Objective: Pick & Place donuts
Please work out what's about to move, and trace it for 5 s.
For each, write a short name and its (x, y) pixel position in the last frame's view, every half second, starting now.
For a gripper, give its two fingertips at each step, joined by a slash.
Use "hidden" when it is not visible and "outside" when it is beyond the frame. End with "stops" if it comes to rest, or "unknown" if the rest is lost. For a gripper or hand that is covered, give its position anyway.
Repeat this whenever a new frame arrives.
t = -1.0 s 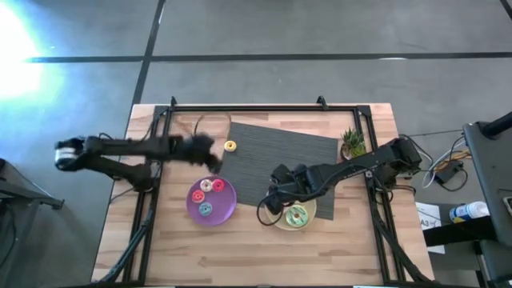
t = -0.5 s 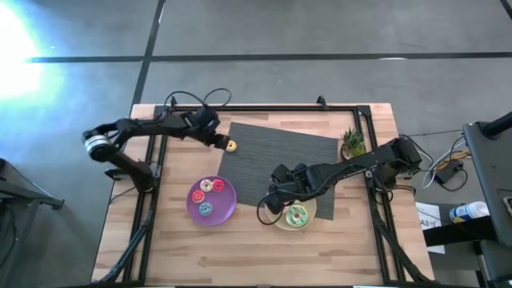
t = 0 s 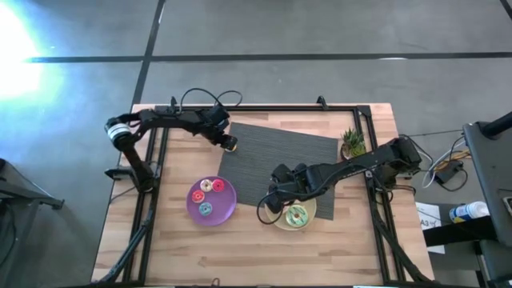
small yellow donut: (230, 146) hidden hidden (221, 199) stops
robot's left gripper: (228, 142)/(232, 144) (230, 139)/(230, 139) (220, 184)/(220, 184) (223, 199)/(224, 200) (218, 188)/(219, 194) (204, 183)/(204, 189) (193, 179)/(192, 183) (180, 182)/(175, 188) (181, 178)/(176, 184) (191, 183)/(187, 190) (195, 187)/(191, 194)
robot's right gripper: (274, 191)/(282, 184) (275, 191)/(282, 183) (274, 190)/(282, 182) (267, 190)/(275, 183) (267, 195)/(276, 188) (267, 199)/(272, 190) (294, 189)/(295, 183) (308, 184)/(308, 178) (313, 190)/(314, 184) stops

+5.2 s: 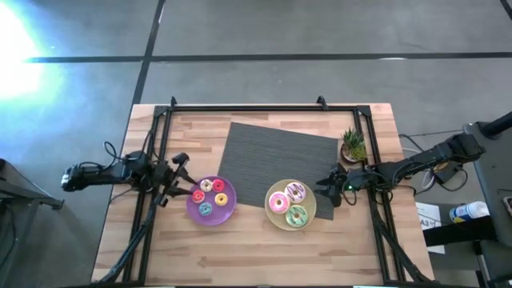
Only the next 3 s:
robot's right gripper: (314, 191)/(316, 185) (314, 191)/(316, 185) (314, 191)/(316, 185) (316, 187)/(315, 179) (327, 188)/(323, 177) stops

